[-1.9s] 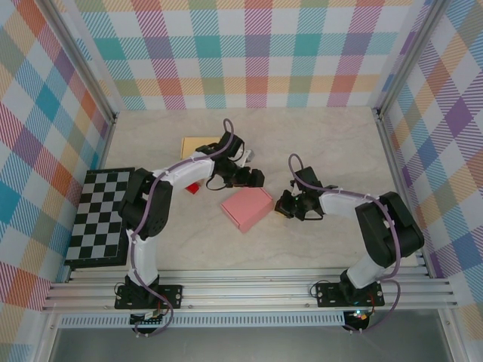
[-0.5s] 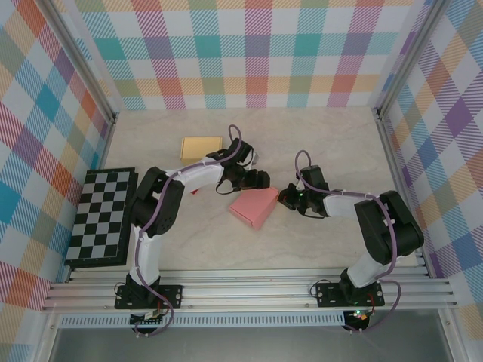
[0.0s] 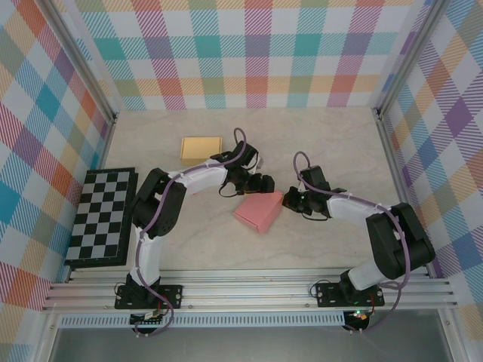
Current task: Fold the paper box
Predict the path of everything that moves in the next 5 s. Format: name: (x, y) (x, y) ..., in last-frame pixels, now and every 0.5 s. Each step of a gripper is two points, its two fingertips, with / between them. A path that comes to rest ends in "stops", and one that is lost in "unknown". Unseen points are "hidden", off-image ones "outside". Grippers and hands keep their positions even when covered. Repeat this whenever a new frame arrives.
robot's left gripper: (255, 192)/(272, 191) (236, 173)/(253, 170) (223, 199)/(241, 197) (228, 203)/(244, 200) (236, 212)/(251, 209) (238, 219)/(254, 216) (239, 220)/(255, 215) (239, 211)/(256, 208) (213, 192)/(233, 187) (198, 208)/(216, 200) (229, 222)/(246, 214)
robot's right gripper: (283, 202)/(284, 202) (294, 202)/(294, 203) (298, 217)/(299, 217) (288, 235)/(288, 235) (277, 238)/(277, 238) (267, 239)/(268, 239) (262, 235)/(263, 235) (263, 230)/(264, 231) (291, 220)/(297, 222) (281, 203)/(300, 199) (272, 188)/(287, 184)

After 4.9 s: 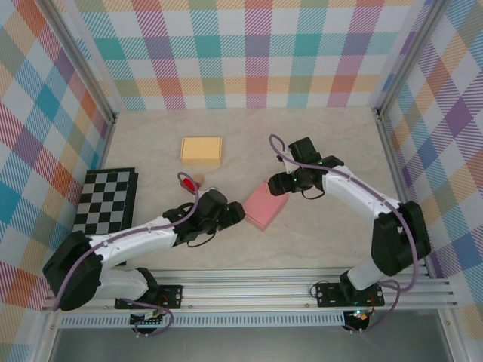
pink paper box: (263, 205) (263, 205) (264, 204) (268, 200) (275, 189) (272, 168) (270, 157) (268, 154) stops
robot's left gripper: (222, 220)/(240, 212) (238, 225)/(254, 217) (244, 223)/(258, 216) (248, 218)/(260, 213) (252, 195)/(263, 189) (252, 170)/(262, 164) (249, 159)/(259, 153) (244, 158)/(257, 151) (222, 145)/(242, 138) (170, 179)/(193, 173) (136, 214)/(161, 207)
robot's right gripper: (272, 188)/(289, 184) (272, 188)/(286, 185) (270, 192)/(283, 188) (274, 195)/(286, 194) (282, 189)/(294, 192) (281, 168)/(292, 171) (277, 153)/(288, 157) (281, 153)/(293, 158) (296, 140)/(311, 144) (310, 170)/(336, 172) (325, 197)/(353, 200)

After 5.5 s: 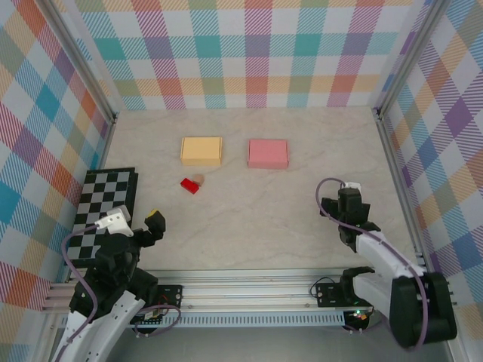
robot's left gripper: (128, 218)/(156, 210) (128, 218)/(156, 210) (134, 220)/(160, 211) (142, 212)/(168, 203) (138, 185)/(164, 174) (151, 192)/(178, 192) (161, 186)/(187, 188) (152, 177)/(178, 175) stops
robot's right gripper: (329, 201)/(356, 205) (326, 176)/(352, 179) (315, 174)/(340, 172) stops

